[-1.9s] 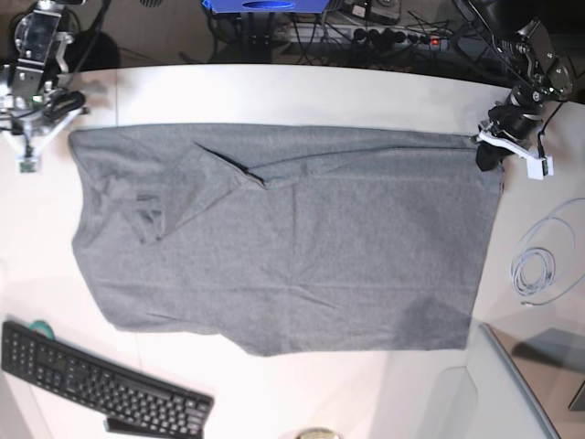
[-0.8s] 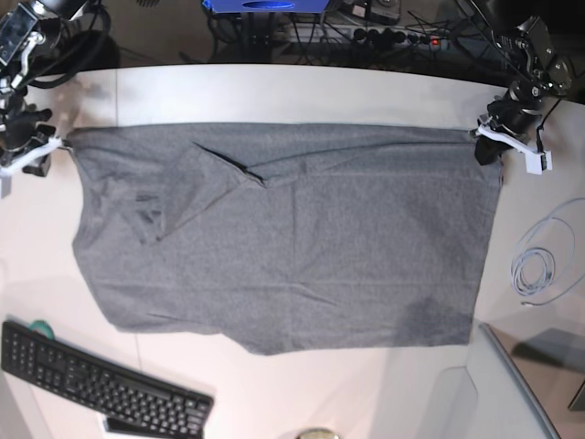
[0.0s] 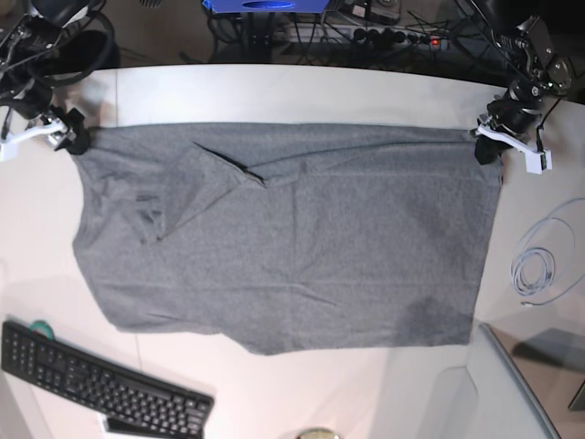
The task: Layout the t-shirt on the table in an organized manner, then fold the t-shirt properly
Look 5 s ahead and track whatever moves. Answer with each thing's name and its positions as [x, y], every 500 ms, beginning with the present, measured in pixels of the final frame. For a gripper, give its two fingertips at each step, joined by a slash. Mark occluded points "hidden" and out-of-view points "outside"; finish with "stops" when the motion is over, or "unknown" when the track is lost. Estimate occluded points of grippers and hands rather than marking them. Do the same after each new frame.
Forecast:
grey t-shirt: [289, 234] [289, 234] [289, 234] [278, 212] [281, 199] [283, 190] stops
robot's left gripper: [484, 161]/[481, 161] [483, 161]/[481, 161] [483, 161]/[481, 161] [480, 137]/[478, 138] [481, 115]/[479, 116] [484, 115]/[476, 117] [545, 117]/[512, 129] [506, 206]/[464, 200] [503, 204]/[462, 199] [503, 197]/[462, 192] [502, 198]/[462, 193]
robot's right gripper: [77, 152]/[59, 131] [80, 158]/[64, 140] [87, 148]/[85, 147] [69, 112]/[67, 111] [70, 103]/[69, 102] [77, 107]/[62, 97] [24, 147]/[4, 137] [76, 275]/[51, 269] [76, 268]/[50, 257] [99, 269]/[72, 264] [86, 258]/[84, 258]

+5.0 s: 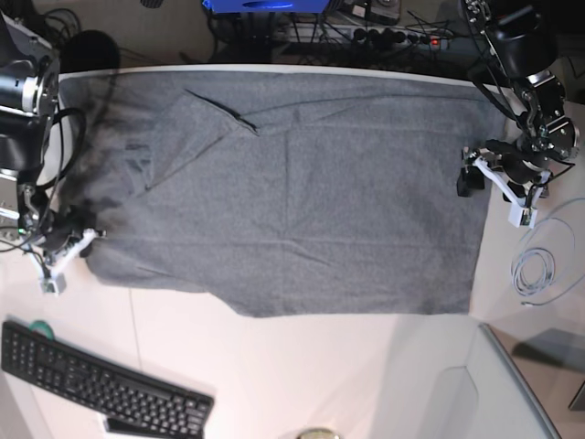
robot's left gripper: [502, 198]/[462, 193] [501, 198]/[460, 193] [501, 198]/[461, 193] [501, 198]/[460, 193] [503, 198]/[462, 193] [502, 198]/[462, 193] [502, 198]/[462, 193] [503, 198]/[462, 193] [504, 205]/[463, 201] [494, 233]/[456, 241] [465, 231]/[463, 231]
robot's right gripper: [86, 258]/[84, 258] [100, 252]/[98, 253] [132, 179]/[129, 180] [80, 244]/[54, 242] [110, 244]/[93, 231] [123, 250]/[108, 236] [124, 243]/[109, 230] [132, 242]/[122, 234] [133, 247]/[133, 247] [134, 264]/[133, 263] [128, 259]/[127, 258]

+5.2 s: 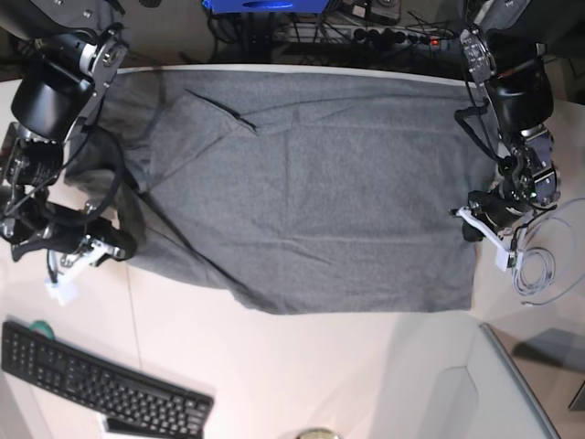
grey t-shirt: [292, 187] [291, 176] [289, 170] [289, 171] [289, 171] [289, 170] [289, 170] [283, 177] [282, 190] [284, 187] [283, 173]
robot's left gripper: [468, 236]/[467, 236] [483, 205]/[482, 204] [505, 177]/[484, 171] [545, 198]/[512, 205] [508, 221]/[480, 232] [510, 224]/[486, 238] [487, 231]/[486, 231] [480, 287]/[479, 287] [455, 317]/[454, 317] [465, 325]/[464, 325] [473, 256]/[472, 257]
robot's right gripper: [128, 258]/[127, 257] [128, 258]/[128, 257] [128, 258]/[128, 257] [129, 257]/[129, 257] [138, 254]/[137, 254] [130, 253]/[129, 253] [130, 253]/[129, 253] [119, 284]/[118, 284] [105, 303]/[104, 303] [99, 302]/[98, 302] [99, 251]/[98, 251]

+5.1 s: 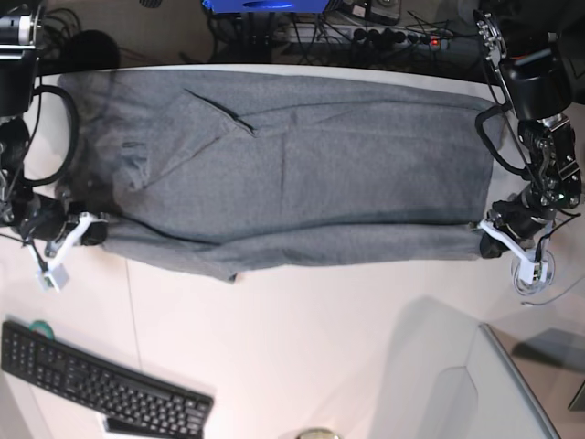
grey t-shirt: [282, 170] [280, 162] [279, 156] [279, 155] [279, 154] [279, 152] [278, 151] stops
robot's left gripper: [485, 254]/[484, 254] [488, 224]/[487, 224] [488, 214]/[487, 214] [483, 201]/[482, 201] [477, 182]/[476, 182] [487, 204]/[486, 204] [487, 177]/[486, 176] [480, 150]/[479, 150] [479, 152]/[478, 152] [489, 157]/[472, 153] [563, 161]/[530, 164]
robot's right gripper: [100, 246]/[99, 246] [76, 222]/[75, 222] [86, 199]/[85, 199] [87, 187]/[87, 187] [89, 181]/[88, 181] [87, 184]/[86, 184] [86, 184]/[86, 184] [86, 184]/[86, 184] [87, 184]/[86, 184] [89, 187]/[71, 184] [103, 254]/[76, 250]

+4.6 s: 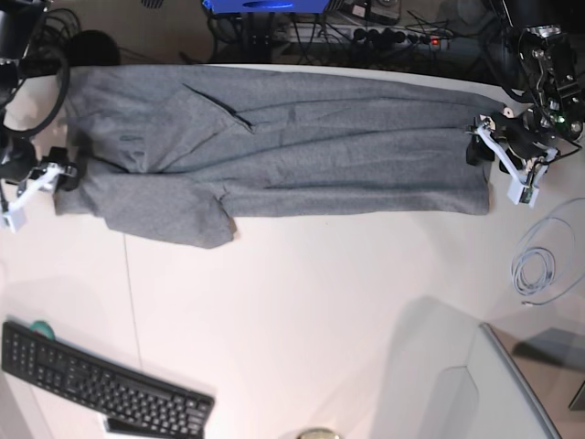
robot's left gripper: [500, 166]/[472, 160] [571, 151]/[538, 155] [566, 131]/[536, 136] [566, 129]/[535, 133] [566, 130]/[535, 134] [552, 137]/[520, 138] [548, 137]/[517, 138] [508, 148]/[473, 145] [463, 149]/[463, 149] [513, 162]/[513, 162] [533, 135]/[496, 147]
robot's right gripper: [74, 191]/[56, 186] [113, 250]/[86, 246] [134, 239]/[108, 236] [123, 238]/[123, 238] [136, 182]/[135, 182] [119, 135]/[118, 135] [125, 118]/[115, 119] [144, 179]/[122, 187] [229, 197]/[228, 198] [230, 182]/[229, 183] [232, 173]/[231, 174]

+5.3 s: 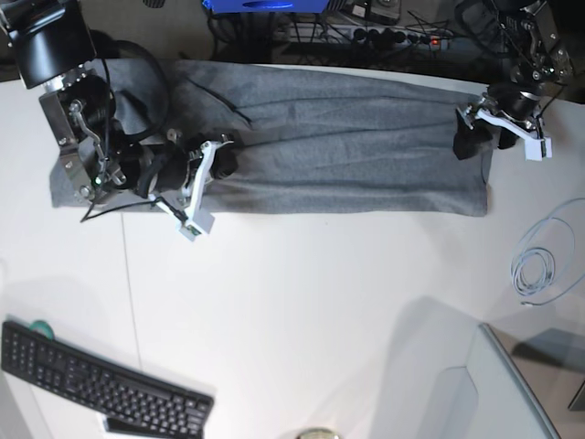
grey t-shirt: [273, 141] [278, 140] [324, 141] [288, 141] [286, 139] stops
robot's left gripper: [498, 147]/[461, 156] [492, 153]/[489, 154] [527, 191]/[523, 191] [377, 184]/[373, 181] [356, 158]/[352, 155] [356, 152]/[352, 149] [329, 162]/[325, 159] [324, 160]/[321, 157] [324, 154]/[320, 151] [324, 150]/[320, 147] [335, 151]/[312, 131]
robot's right gripper: [233, 174]/[232, 174] [233, 173]/[232, 174] [233, 174]/[232, 174] [209, 184]/[208, 184] [190, 197]/[189, 197] stops

